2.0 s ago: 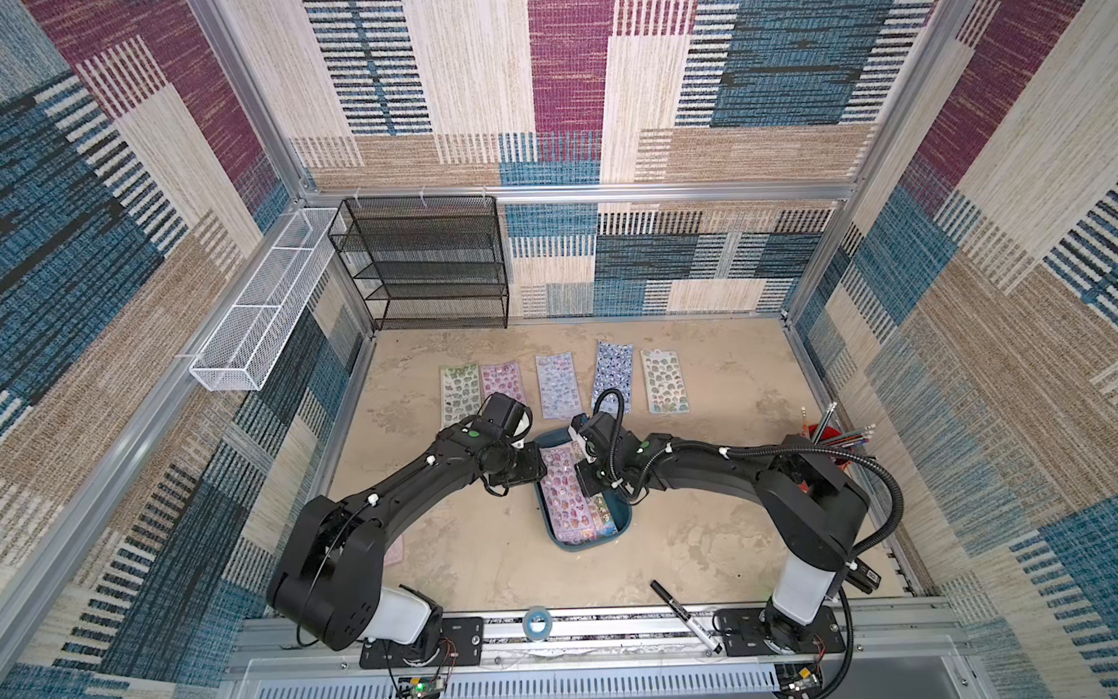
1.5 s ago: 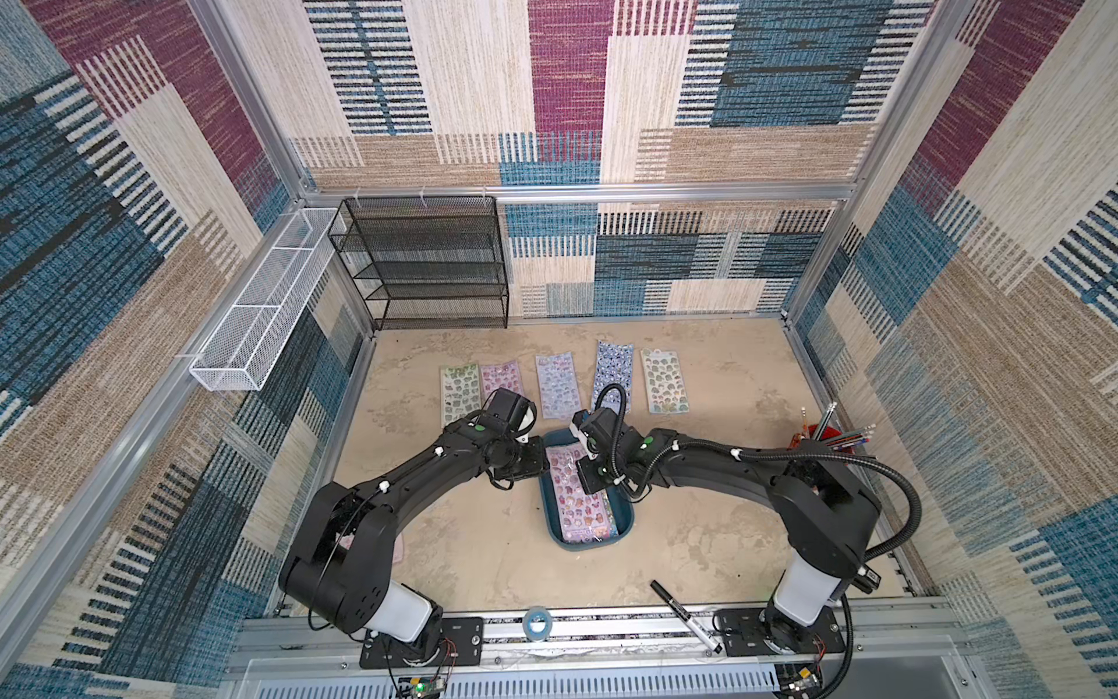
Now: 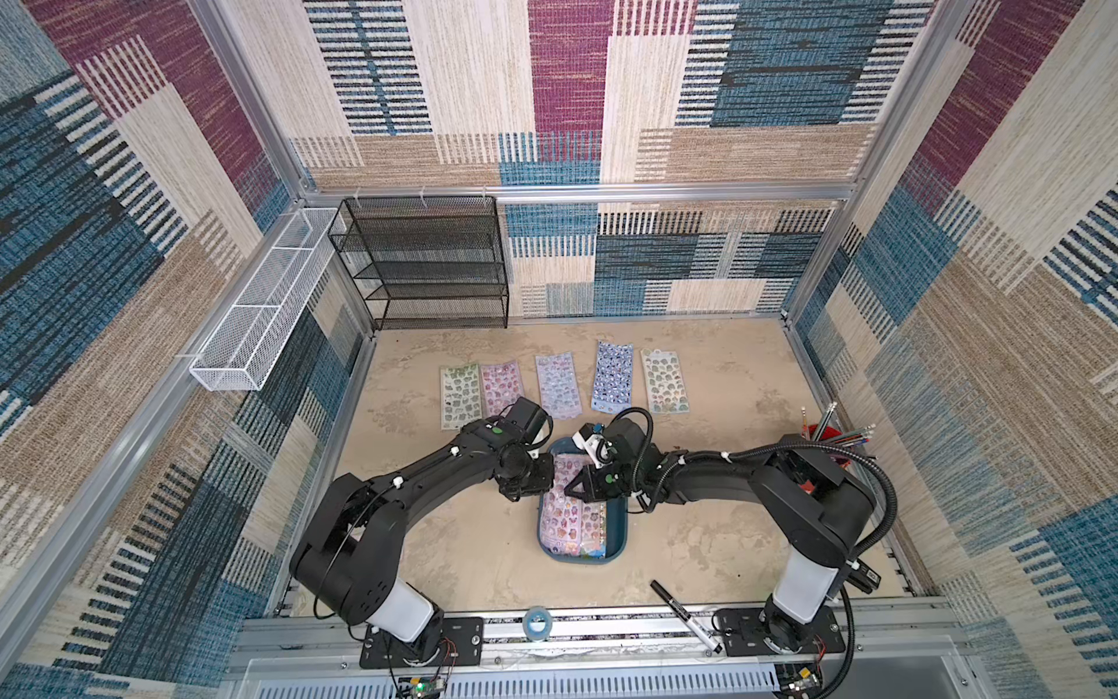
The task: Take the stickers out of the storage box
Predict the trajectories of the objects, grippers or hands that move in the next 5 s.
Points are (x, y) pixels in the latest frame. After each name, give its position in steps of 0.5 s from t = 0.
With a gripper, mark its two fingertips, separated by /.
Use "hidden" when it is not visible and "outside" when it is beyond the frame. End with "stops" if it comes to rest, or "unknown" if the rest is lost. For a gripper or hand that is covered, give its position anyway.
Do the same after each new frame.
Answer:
teal storage box: (582, 500) (582, 495) (566, 491) (559, 491) (559, 491) (561, 493) (573, 498) stops
lilac-pink sticker sheet: (570, 503) (573, 500) (556, 495) (552, 495) (550, 495) (554, 496) (566, 458) (575, 472) (583, 483) (582, 479) (586, 417)
peach-pink sticker sheet: (582, 503) hidden (564, 495) (557, 495) (557, 495) (559, 496) (573, 502) stops
robot's left gripper: (543, 489)/(547, 488) (544, 485)/(547, 484) (526, 481)/(550, 477) (518, 477)/(538, 474) (517, 474)/(540, 471) (534, 483)/(536, 482) (562, 441)/(563, 441) (566, 460)/(567, 460) (575, 471)/(576, 472) (575, 472)/(576, 472) (534, 415)/(565, 424)
robot's right gripper: (566, 491)/(567, 491) (586, 474)/(587, 474) (566, 487)/(566, 487) (560, 484)/(560, 484) (560, 484)/(560, 484) (561, 485)/(562, 485) (567, 437)/(579, 432) (613, 413)/(633, 391) (600, 440)/(608, 411) (598, 436)/(598, 434) (613, 391)/(614, 390)

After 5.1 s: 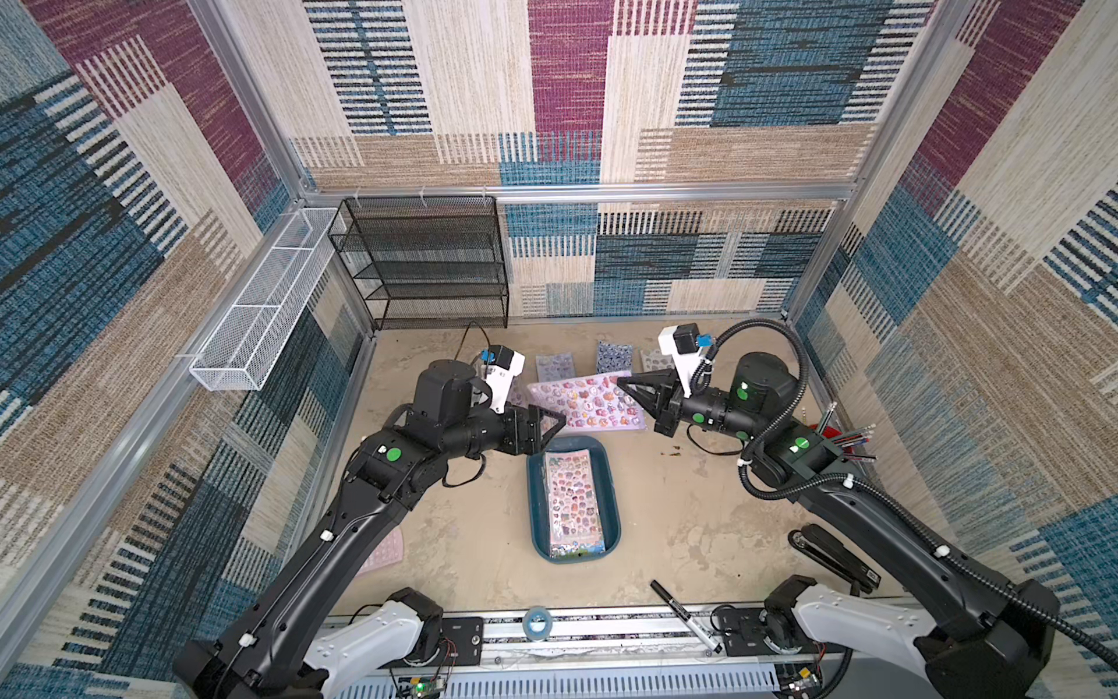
lilac-pink sticker sheet: (587, 402) (587, 376) (586, 372) (586, 368) (583, 383) (581, 408) (604, 392) (655, 360) (687, 365) (702, 379) (707, 383)
robot's left gripper: (532, 414)/(565, 420) (565, 386)/(587, 379) (573, 387)/(591, 377) (579, 353)/(580, 353) (581, 391)/(582, 392) (579, 407)/(580, 407) (550, 392)/(571, 400) (473, 397)/(511, 399) (467, 408)/(502, 408) (462, 414)/(497, 413) (463, 417)/(498, 414)
robot's right gripper: (618, 381)/(619, 381) (623, 364)/(623, 364) (632, 358)/(632, 358) (628, 371)/(632, 368) (604, 356)/(619, 346) (593, 407)/(597, 397) (605, 381)/(606, 381) (665, 359)/(666, 359) (700, 352)/(701, 352) (713, 372)/(713, 371) (718, 383)/(724, 382)

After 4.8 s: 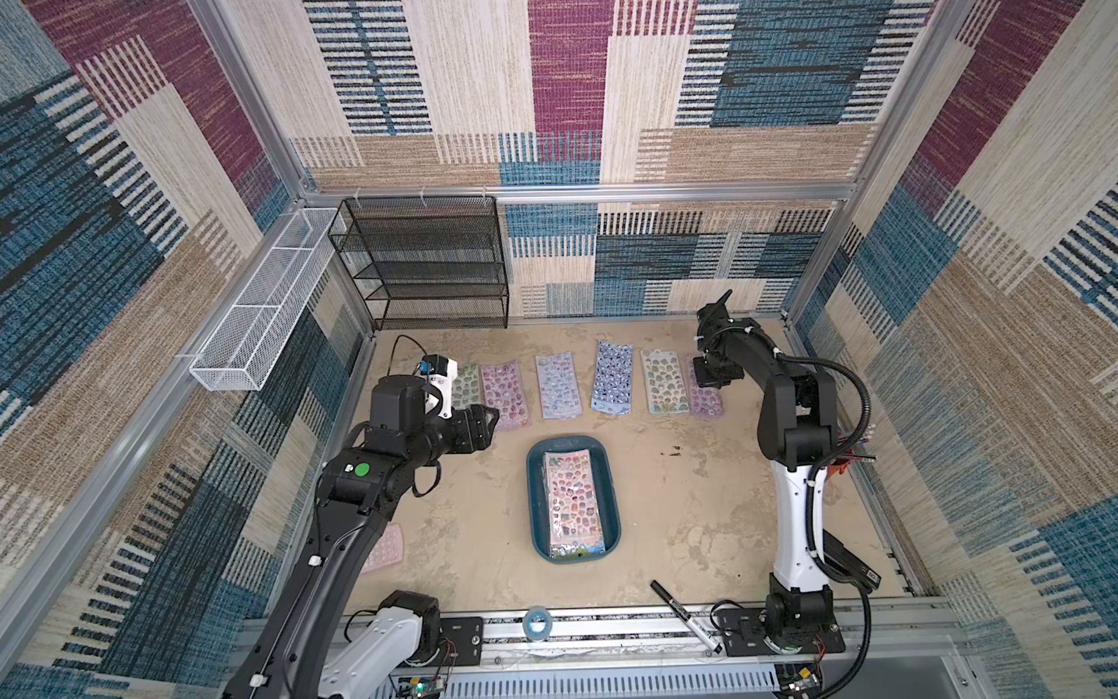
teal storage box: (573, 498) (573, 498) (573, 498) (573, 498) (573, 498) (585, 502) (611, 510) (611, 510) (607, 507) (592, 493) (577, 478)
peach-pink sticker sheet: (573, 502) (573, 502) (573, 502) (573, 502) (573, 502) (586, 505) (611, 512) (611, 512) (607, 511) (594, 497) (580, 483)
multicoloured sticker sheet: (573, 507) (573, 507) (573, 507) (573, 507) (573, 507) (585, 510) (610, 519) (609, 519) (605, 516) (590, 500) (575, 484)
robot's left gripper: (463, 415)/(497, 414) (465, 416)/(499, 414) (463, 417)/(497, 414) (469, 460)/(502, 453) (495, 479)/(529, 474) (535, 468)/(548, 468) (589, 462)/(602, 467) (530, 458)/(551, 462) (469, 465)/(491, 459) (472, 469)/(496, 462) (483, 498)/(514, 486)
robot's right gripper: (717, 383)/(718, 383) (721, 379)/(737, 377) (731, 351)/(753, 351) (621, 388)/(640, 382) (598, 434)/(615, 427) (607, 423)/(626, 417) (635, 417)/(655, 413) (608, 462)/(613, 459) (560, 525)/(560, 525) (553, 446)/(553, 446) (566, 423)/(580, 418)

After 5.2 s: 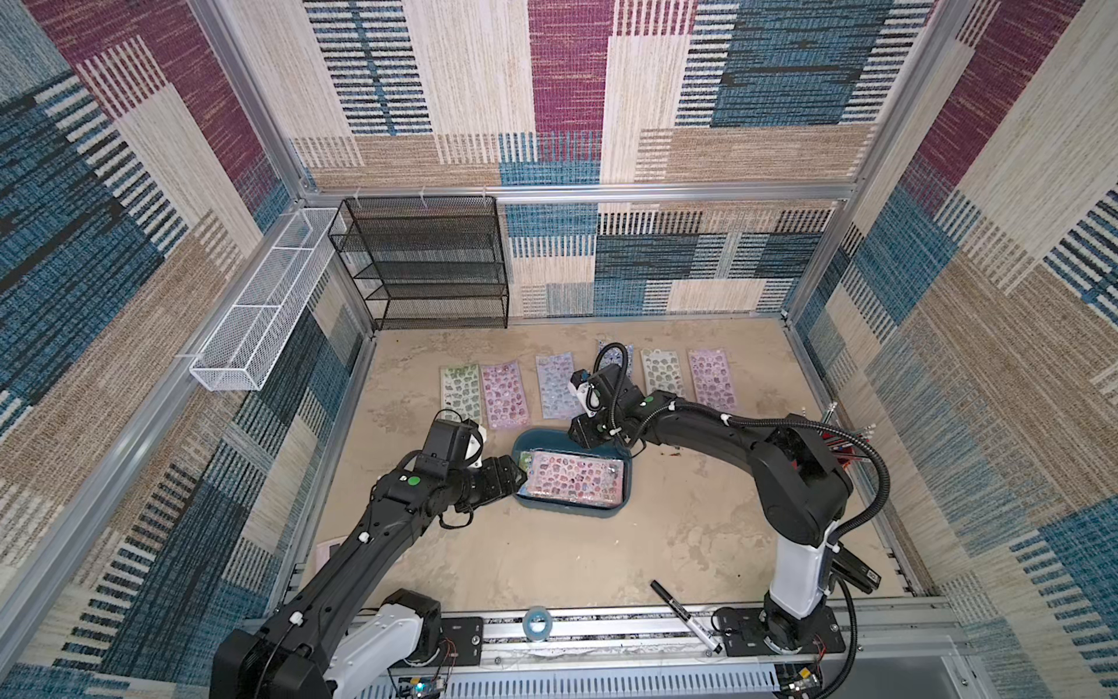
teal storage box: (571, 472) (562, 499) (559, 507) (562, 503) (599, 498) (603, 498) (599, 498) (595, 498) (594, 498) (594, 498) (603, 500)
peach-pink sticker sheet: (575, 477) (565, 506) (560, 514) (562, 510) (597, 503) (601, 505) (597, 504) (593, 503) (585, 503) stops
multicoloured sticker sheet: (570, 477) (560, 503) (557, 509) (559, 507) (597, 502) stops
robot's left gripper: (495, 490)/(525, 477) (533, 472)/(561, 459) (543, 423)/(572, 415) (475, 485)/(510, 472) (511, 469)/(541, 458) (536, 482)/(566, 474) (550, 486)/(576, 480) (554, 483)/(573, 479) (550, 490)/(572, 485) (557, 501)/(568, 498) (566, 498)/(570, 497)
robot's right gripper: (569, 433)/(585, 428) (598, 486)/(617, 484) (584, 481)/(604, 477) (583, 470)/(592, 467) (619, 470)/(636, 467) (604, 475)/(605, 474) (581, 503)/(582, 503) (581, 479)/(583, 479) (607, 484)/(608, 484) (580, 499)/(581, 499) (586, 480)/(603, 476)

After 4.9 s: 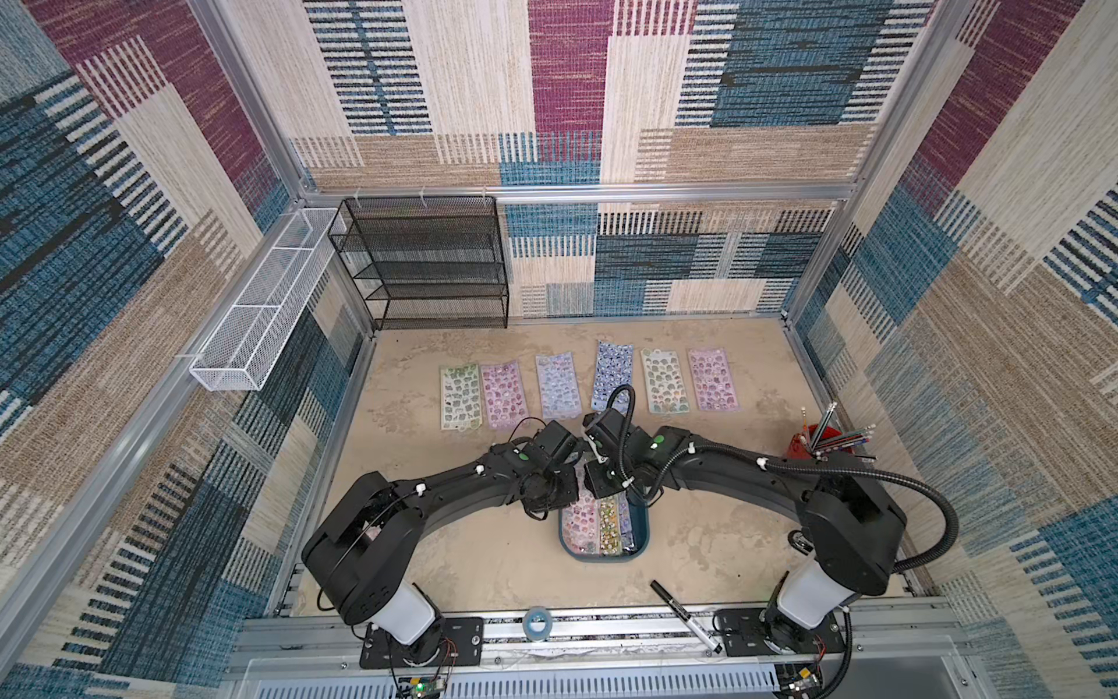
peach-pink sticker sheet: (580, 502) (581, 502) (586, 500) (592, 475) (581, 446) (559, 426) (548, 426) (545, 419) (507, 433) (466, 437) (445, 435)
robot's left gripper: (566, 499)/(571, 498) (565, 499)/(570, 497) (568, 500)/(577, 497) (556, 476)/(588, 466) (523, 449)/(556, 439) (504, 433)/(537, 424) (529, 422)/(531, 421) (524, 414)/(525, 414) (493, 429)/(494, 428) (454, 430)/(455, 430) (433, 422)/(435, 422)
robot's right gripper: (587, 483)/(600, 480) (588, 499)/(603, 498) (591, 500)/(593, 500) (602, 463)/(603, 463) (597, 428)/(598, 428) (572, 416)/(572, 416) (558, 419)/(559, 419) (554, 414)/(560, 411) (571, 391)/(583, 385) (581, 405)/(594, 399) (588, 415)/(600, 408)

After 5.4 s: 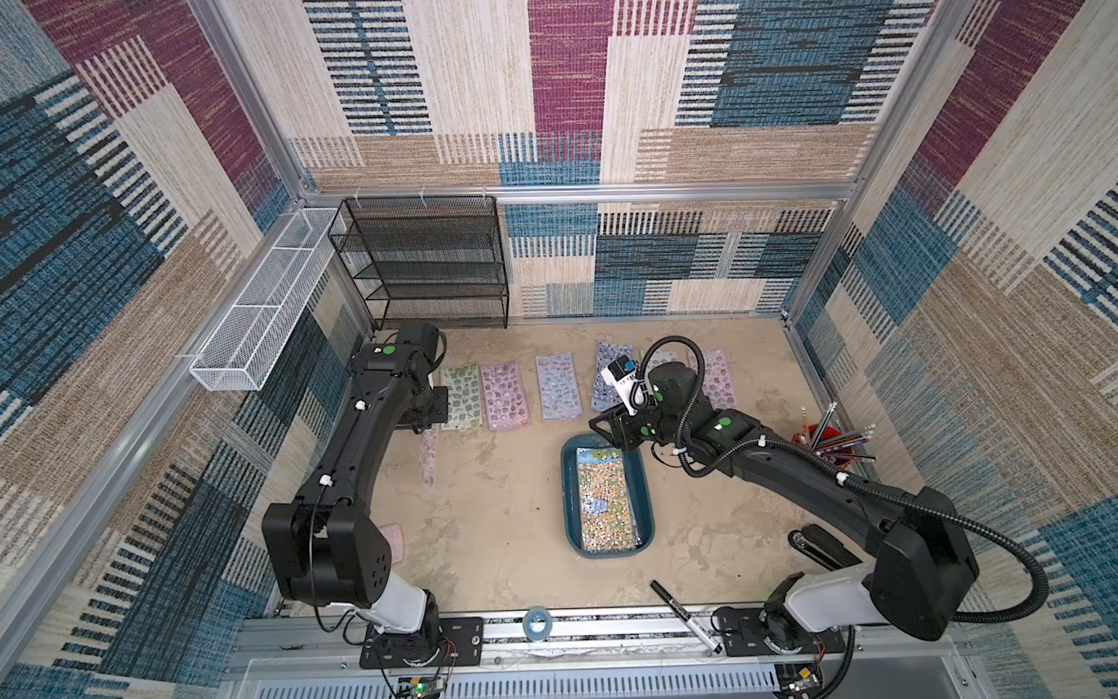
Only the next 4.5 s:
robot's left gripper: (422, 423)/(424, 423) (415, 416)/(416, 416) (414, 411)/(415, 411) (414, 407)/(415, 407) (420, 401)/(421, 401) (416, 409)/(417, 409) (407, 412)/(408, 412) (401, 414)/(409, 415) (391, 404)/(406, 406) (413, 409)/(414, 409)

